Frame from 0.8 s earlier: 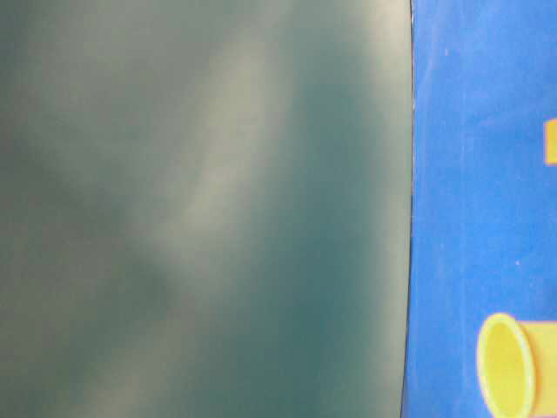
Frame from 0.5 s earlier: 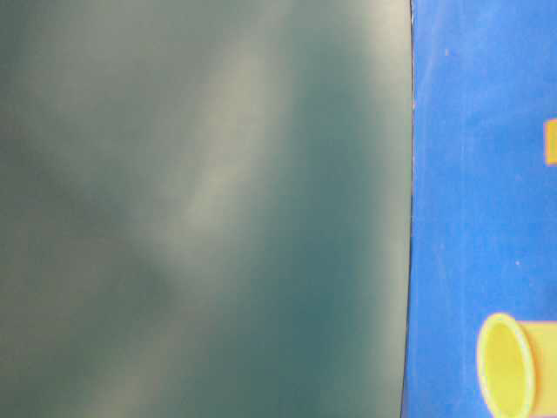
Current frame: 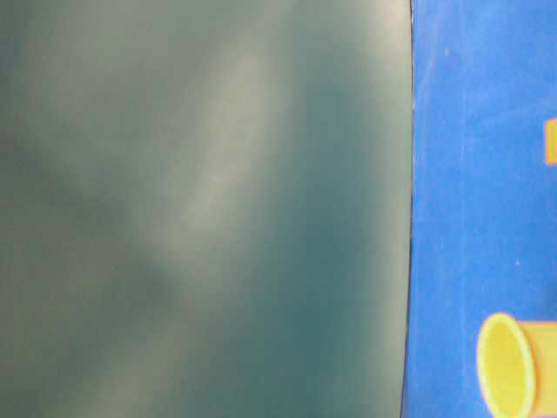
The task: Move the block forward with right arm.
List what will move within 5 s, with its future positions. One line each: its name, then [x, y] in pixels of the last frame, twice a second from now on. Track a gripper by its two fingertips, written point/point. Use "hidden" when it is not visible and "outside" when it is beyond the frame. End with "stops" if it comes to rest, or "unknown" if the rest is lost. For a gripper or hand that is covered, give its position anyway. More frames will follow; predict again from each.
orange block: [553, 141] [553, 141] [553, 141] [553, 141] [553, 141] [553, 141] [553, 142] [538, 149] [380, 131] [222, 64] hidden
black robot gripper: outside [220, 45]/[208, 57] [308, 97]/[298, 111] [439, 127]/[412, 137] [511, 146]/[479, 155] [555, 151]/[530, 160] [555, 135]/[548, 146] [548, 150]/[526, 155] [389, 131]/[359, 137] [219, 50]/[196, 71] outside

